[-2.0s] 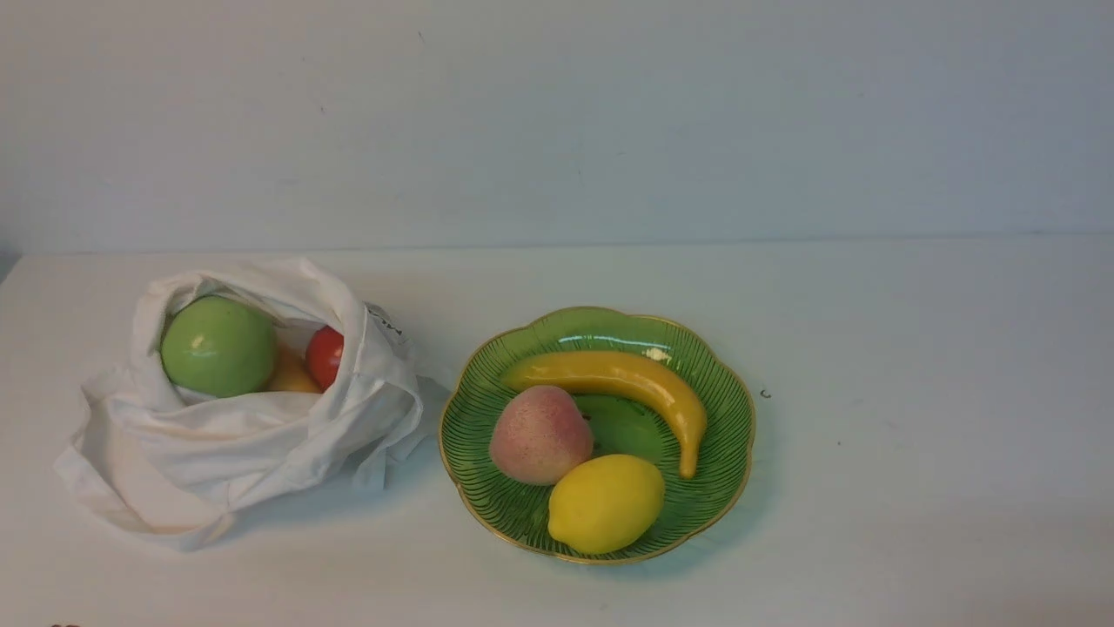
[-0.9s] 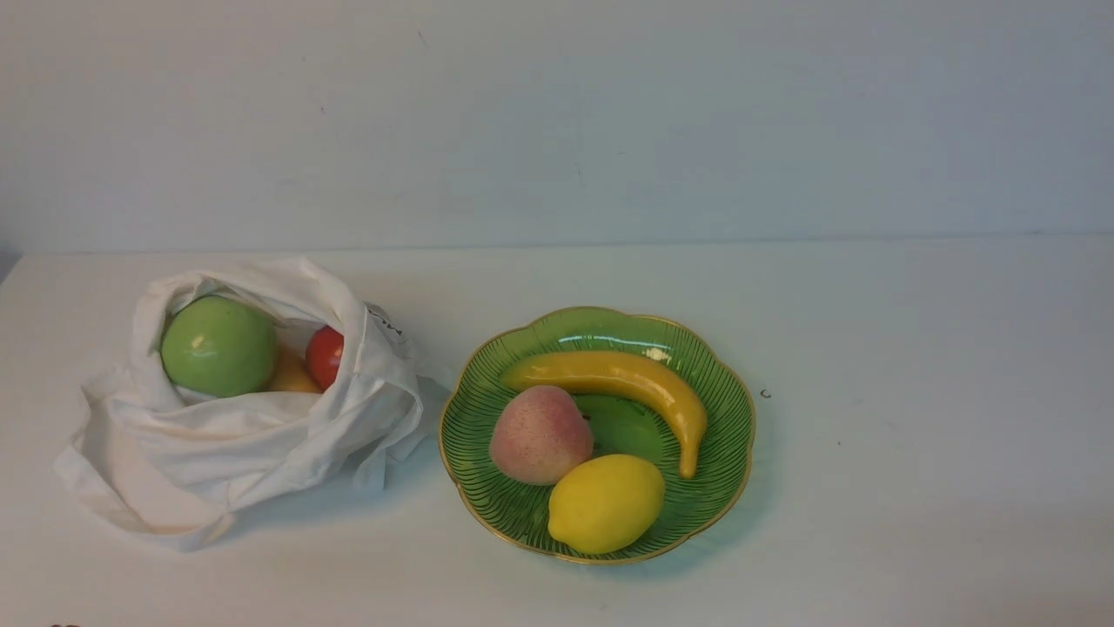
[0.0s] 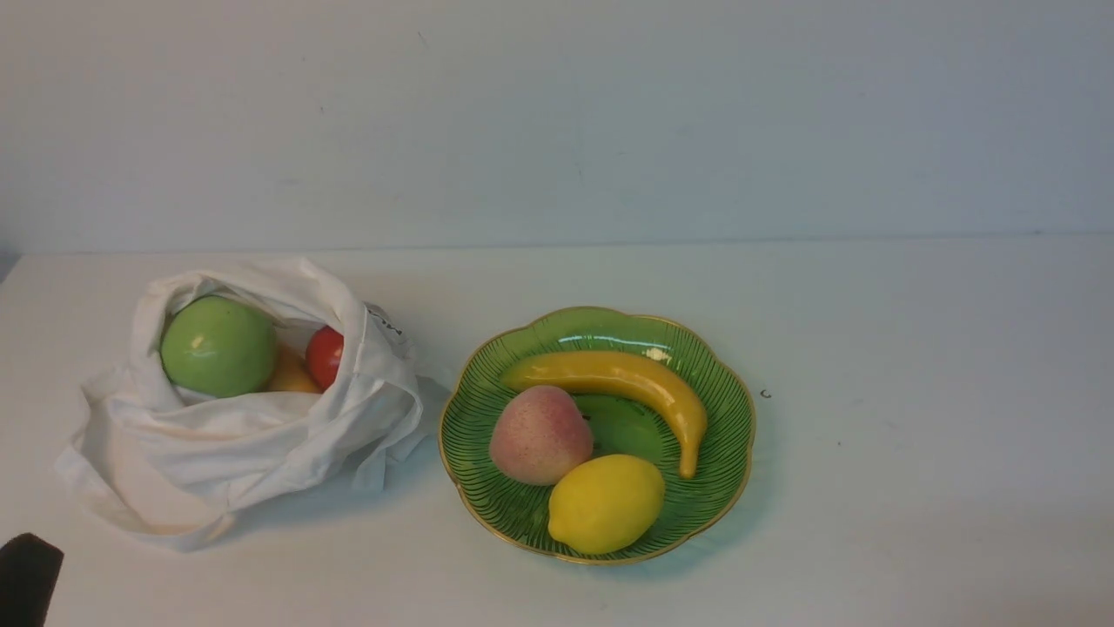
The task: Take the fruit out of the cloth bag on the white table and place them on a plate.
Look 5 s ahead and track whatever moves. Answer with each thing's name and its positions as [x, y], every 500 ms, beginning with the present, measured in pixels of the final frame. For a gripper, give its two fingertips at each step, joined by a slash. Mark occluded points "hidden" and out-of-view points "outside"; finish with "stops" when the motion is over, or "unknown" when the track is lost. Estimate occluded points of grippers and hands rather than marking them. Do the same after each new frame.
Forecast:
green apple: [219, 347] [219, 347] [219, 347] [217, 347] [219, 344] [214, 339] [209, 341] [208, 345] [211, 343] [198, 337] [184, 334]
robot's left gripper: [42, 552]/[42, 552] outside [78, 398]/[78, 398] [143, 300]/[174, 307] [176, 322]/[256, 340] [181, 315]/[252, 338] [182, 320]/[211, 324] [180, 304]/[187, 306] [168, 319]/[261, 336] [159, 317]/[250, 341] [160, 338]/[240, 354]

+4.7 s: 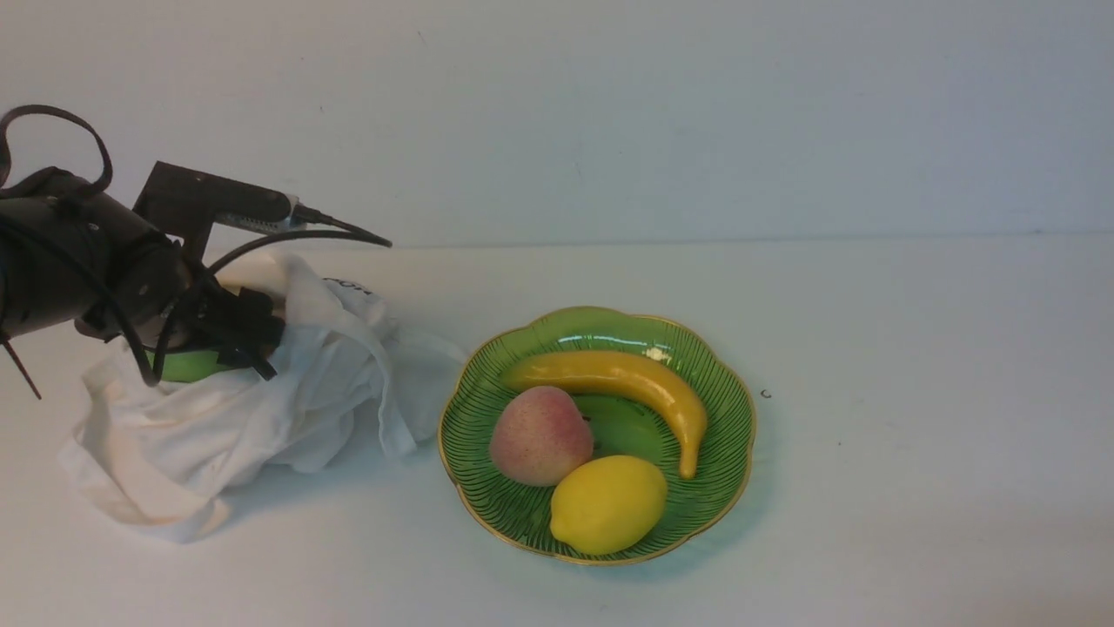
green apple: [190, 334] [181, 334] [238, 322] [394, 291] [482, 320] [497, 362] [499, 376] [503, 386] [507, 397] stops
pink peach: [541, 435] [541, 435] [541, 435] [541, 435] [541, 435] [542, 447] [543, 461] [543, 470] [543, 480] stops
yellow lemon: [607, 505] [607, 505] [607, 505] [607, 505] [607, 505] [618, 505] [630, 502] [640, 497] [649, 492] stops
robot's left gripper: [163, 323]/[245, 341] [144, 319]/[229, 331] [142, 323]/[235, 322] [332, 237]/[419, 242] [445, 314]/[517, 321] [465, 346]/[534, 358] [446, 301]/[531, 321] [337, 166]/[342, 167] [125, 278]/[125, 278] outside [47, 578]/[47, 578]

